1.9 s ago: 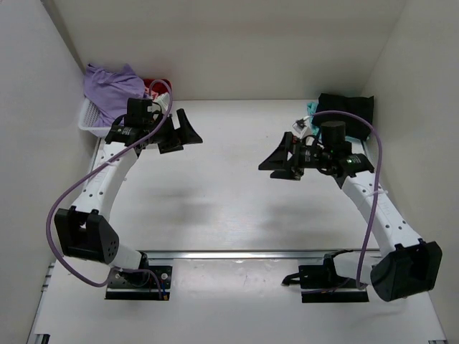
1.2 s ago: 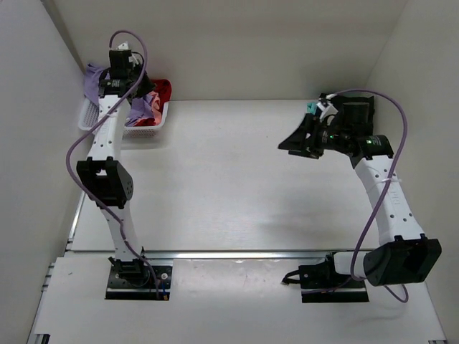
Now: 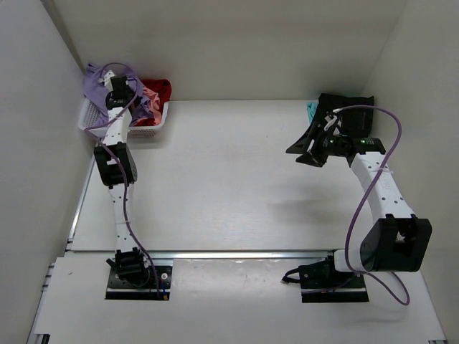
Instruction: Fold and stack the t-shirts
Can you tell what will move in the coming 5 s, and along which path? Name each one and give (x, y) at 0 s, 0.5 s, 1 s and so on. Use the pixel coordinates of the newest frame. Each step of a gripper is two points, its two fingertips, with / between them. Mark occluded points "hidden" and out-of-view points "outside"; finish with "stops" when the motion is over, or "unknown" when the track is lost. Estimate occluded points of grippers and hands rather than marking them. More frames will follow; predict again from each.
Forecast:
purple t-shirt: (117, 96) (125, 93) (205, 93) (236, 169) (239, 181) (239, 181) (239, 181) (238, 180) (228, 176) (204, 171) (199, 173)
robot's left gripper: (136, 101)/(136, 101) (127, 68)/(127, 68) (199, 27)/(199, 27) (196, 144)/(201, 135) (224, 165)/(235, 156) (228, 195)/(242, 188) (238, 193)/(250, 187) (248, 186)/(248, 186) (204, 141)/(204, 141) (172, 184)/(172, 184) (172, 203)/(172, 203)
robot's right gripper: (286, 151)/(296, 159) (281, 153)/(289, 161) (293, 152)/(302, 158) (283, 161)/(295, 166) (287, 176)/(299, 180) (288, 175)/(300, 180) (288, 182)/(300, 187) (287, 184)/(299, 189) (279, 176)/(290, 181) (246, 161)/(256, 163) (223, 143)/(233, 144)

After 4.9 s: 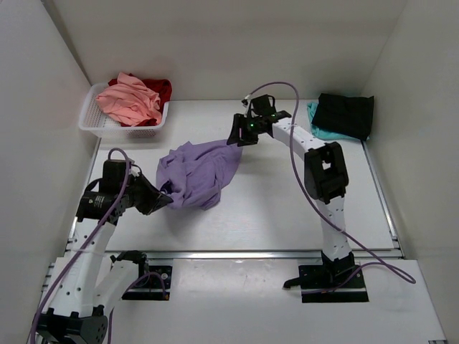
purple t-shirt: (199, 173) (198, 174) (213, 175) (244, 185) (252, 189) (252, 188) (252, 184) (247, 135) (244, 171) (243, 192) (243, 193)
robot's left gripper: (172, 200)/(172, 200) (172, 208)/(172, 208) (174, 204)/(174, 204) (181, 197)/(181, 197) (183, 200)/(183, 200) (181, 201)/(181, 201) (180, 185)/(180, 185) (159, 93)/(159, 93) (180, 207)/(182, 204) (192, 214)/(201, 204) (221, 188)/(233, 182)
robot's right gripper: (227, 144)/(237, 145) (229, 154)/(243, 152) (256, 159)/(258, 159) (312, 190)/(315, 190) (263, 155)/(270, 154) (250, 174)/(256, 173) (258, 157)/(259, 157) (347, 92)/(349, 92) (309, 198)/(311, 199) (306, 223)/(308, 224) (304, 219)/(306, 220)

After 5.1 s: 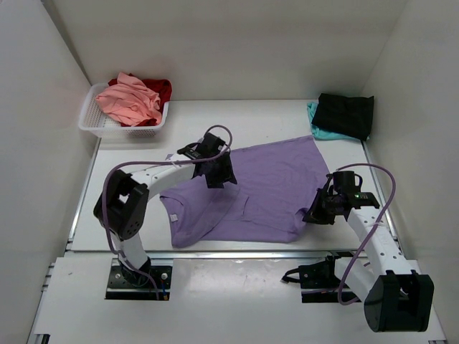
purple t-shirt: (243, 193) (243, 193) (243, 193) (243, 170) (251, 142) (254, 155) (251, 130) (226, 110) (241, 169) (239, 173) (239, 174)
robot's left gripper: (223, 186)/(236, 182) (226, 200)/(236, 199) (228, 200)/(228, 200) (224, 151)/(224, 151) (169, 93)/(169, 93) (165, 79)/(165, 79) (190, 100)/(190, 100) (158, 67)/(158, 67) (167, 206)/(167, 206) (170, 216)/(170, 216) (171, 217)/(171, 217)
robot's right gripper: (304, 219)/(306, 220) (306, 217)/(307, 218) (306, 216)/(308, 217) (316, 197)/(318, 198) (347, 133)/(349, 134) (343, 125)/(345, 126) (296, 99)/(298, 99) (316, 116)/(318, 117) (303, 202)/(312, 205) (296, 202)/(307, 203) (288, 204)/(298, 205)

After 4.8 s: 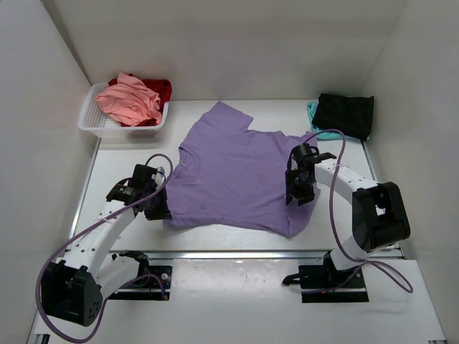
purple t-shirt: (239, 174) (239, 174) (240, 175) (243, 174) (239, 159) (242, 130) (237, 132) (234, 161) (228, 132) (232, 143) (240, 172)
robot's left gripper: (171, 217)/(171, 217) (171, 217)/(171, 217) (169, 206)/(169, 206) (172, 194)/(172, 194) (160, 152)/(160, 152) (151, 63)/(151, 63) (137, 127)/(137, 127) (155, 126)/(155, 126) (133, 62)/(133, 62) (163, 184)/(163, 184) (167, 202)/(167, 202)
robot's right gripper: (288, 203)/(298, 204) (291, 206)/(293, 206) (318, 214)/(320, 215) (329, 233)/(331, 235) (344, 197)/(346, 199) (333, 95)/(335, 95) (336, 147)/(338, 148) (329, 151)/(330, 152) (344, 83)/(346, 84) (318, 190)/(320, 191) (318, 212)/(319, 213)

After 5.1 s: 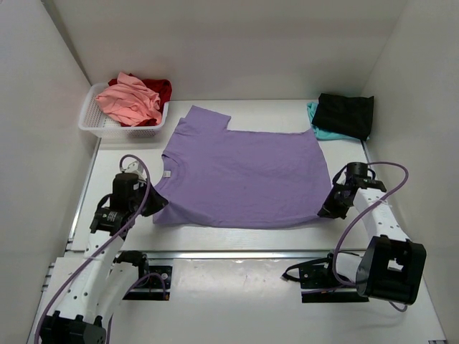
purple t-shirt: (240, 173) (240, 169) (240, 165) (240, 163) (240, 163) (237, 171) (228, 191) (229, 198) stops
robot's left gripper: (167, 201)/(167, 201) (163, 178)/(163, 178) (165, 159)/(165, 159) (164, 153)/(171, 149) (182, 154)/(188, 152) (182, 188)/(185, 188) (172, 218)/(175, 217) (167, 199)/(173, 197) (172, 147)/(182, 144) (171, 150)/(183, 148) (176, 152)/(176, 152)
robot's right gripper: (320, 214)/(321, 215) (322, 209)/(324, 210) (323, 190)/(324, 191) (318, 176)/(324, 180) (302, 172)/(309, 175) (291, 186)/(299, 189) (282, 210)/(290, 212) (296, 215)/(305, 219) (303, 172)/(314, 177) (302, 168)/(314, 173) (306, 157)/(317, 161)

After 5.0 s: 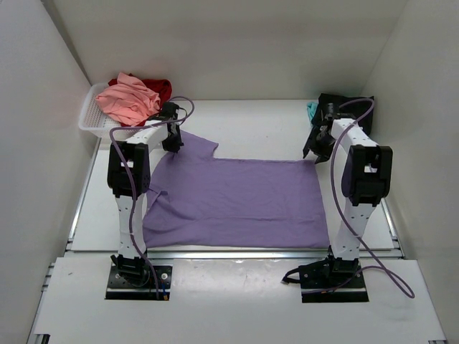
purple t-shirt: (230, 199) (230, 199) (230, 201) (232, 207) (232, 215) (232, 218) (232, 217) (233, 214) (237, 206) (242, 193) (236, 191)
robot's left gripper: (176, 152)/(176, 152) (178, 152)/(178, 152) (172, 149)/(172, 149) (168, 173)/(168, 173) (161, 193)/(161, 193) (158, 201)/(158, 201) (155, 198)/(163, 196) (174, 199)/(182, 197) (206, 163)/(212, 162) (225, 146)/(230, 144) (236, 137)/(240, 135)
robot's right gripper: (306, 158)/(316, 162) (310, 164)/(312, 165) (313, 164)/(315, 165) (316, 178)/(318, 179) (318, 196)/(320, 197) (319, 203)/(321, 204) (324, 199)/(330, 202) (303, 190)/(307, 191) (300, 198)/(302, 199) (281, 217)/(283, 218) (246, 229)/(248, 230)

